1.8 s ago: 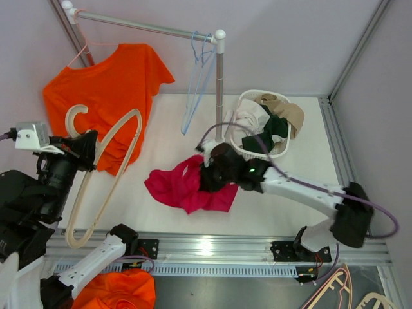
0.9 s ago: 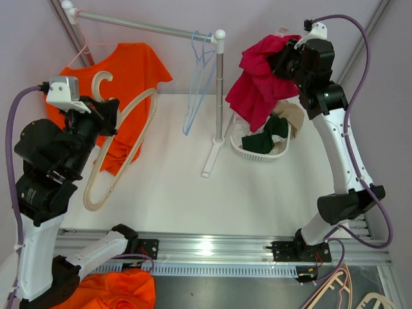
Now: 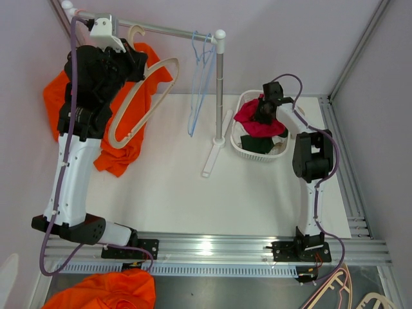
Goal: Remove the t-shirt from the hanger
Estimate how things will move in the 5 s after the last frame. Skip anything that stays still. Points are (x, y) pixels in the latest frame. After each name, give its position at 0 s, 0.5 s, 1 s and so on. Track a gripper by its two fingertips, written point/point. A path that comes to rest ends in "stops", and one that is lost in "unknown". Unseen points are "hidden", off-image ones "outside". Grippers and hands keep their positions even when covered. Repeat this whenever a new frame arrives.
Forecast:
orange t-shirt: (108, 103) (108, 103) (108, 103) (108, 103) (108, 103) (108, 103) (108, 103) (108, 103) (108, 103) (112, 101) (116, 99)
beige plastic hanger: (143, 93) (148, 90) (154, 83) (169, 74) (174, 80) (184, 74) (184, 80) (187, 80) (184, 81) (185, 78) (185, 78)
robot's left gripper: (146, 55)/(146, 55) (151, 53)/(151, 53) (156, 48)/(156, 48) (179, 37)/(179, 37) (184, 49)/(184, 49) (165, 43)/(185, 50) (92, 38)/(119, 40) (80, 41)/(105, 40) (77, 38)/(100, 36) (86, 37)/(93, 37) (97, 36)/(97, 36)
robot's right gripper: (255, 123)/(257, 123) (259, 112)/(269, 115) (265, 97)/(277, 100) (272, 88)/(286, 92) (268, 95)/(281, 98) (268, 93)/(281, 96) (263, 91)/(277, 94) (260, 92)/(273, 94) (258, 102)/(271, 104) (255, 102)/(268, 104) (251, 105)/(264, 106)

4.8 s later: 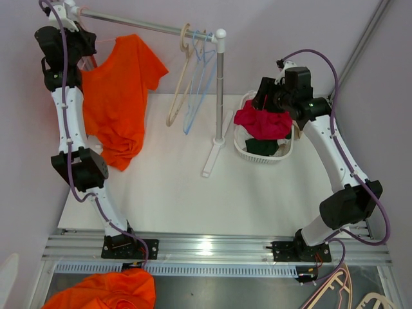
orange t-shirt: (115, 100) (119, 97) (131, 93) (139, 114) (138, 143) (134, 157) (137, 158) (143, 165) (148, 169) (156, 170) (159, 171)
pink wire hanger: (100, 53) (108, 49) (124, 47) (125, 64) hidden hidden hidden hidden hidden (110, 147) (93, 168)
robot's left gripper: (95, 36)/(95, 36) (103, 31)/(103, 31) (118, 26)/(118, 26) (119, 57)/(119, 57) (101, 87)/(101, 87) (95, 84)/(95, 84) (108, 70)/(108, 70) (114, 70)/(114, 70) (113, 58)/(113, 58) (115, 111)/(115, 111) (91, 134)/(91, 134)
robot's right gripper: (252, 103)/(265, 105) (250, 109)/(263, 111) (250, 111)/(262, 113) (236, 118)/(249, 117) (200, 151)/(210, 140) (157, 188)/(163, 169) (132, 191)/(136, 179) (143, 198)/(143, 198) (164, 213)/(164, 213) (171, 165)/(171, 165) (157, 181)/(173, 169)

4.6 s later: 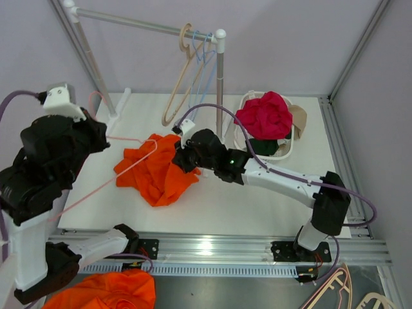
crimson t-shirt: (265, 117) (265, 117) (265, 117) (265, 117) (265, 117) (265, 117) (263, 119) (260, 126) stops
orange t-shirt: (158, 171) (159, 171) (158, 171) (171, 183) (202, 167) (255, 108) (263, 105) (262, 118) stops
pink wire hanger: (104, 161) (90, 169) (83, 167) (88, 163) (91, 159) (98, 148) (121, 117) (142, 91) (155, 79) (161, 66) (172, 65)
robot's left gripper: (106, 124)/(106, 124) (87, 134)/(87, 134) (73, 129)/(73, 129) (74, 123)/(74, 123) (84, 123)/(84, 123) (87, 116)/(87, 116) (119, 81)/(119, 81) (136, 67)/(136, 67) (147, 57)/(147, 57) (151, 46)/(151, 46) (165, 45)/(165, 45)
robot's right gripper: (172, 161)/(173, 161) (156, 185)/(173, 172) (147, 190)/(161, 175) (161, 191)/(161, 191) (198, 174)/(198, 173) (268, 73)/(269, 73) (274, 97)/(275, 97) (262, 126)/(263, 126) (263, 118)/(271, 121) (266, 100)/(278, 104) (270, 94)/(284, 98)

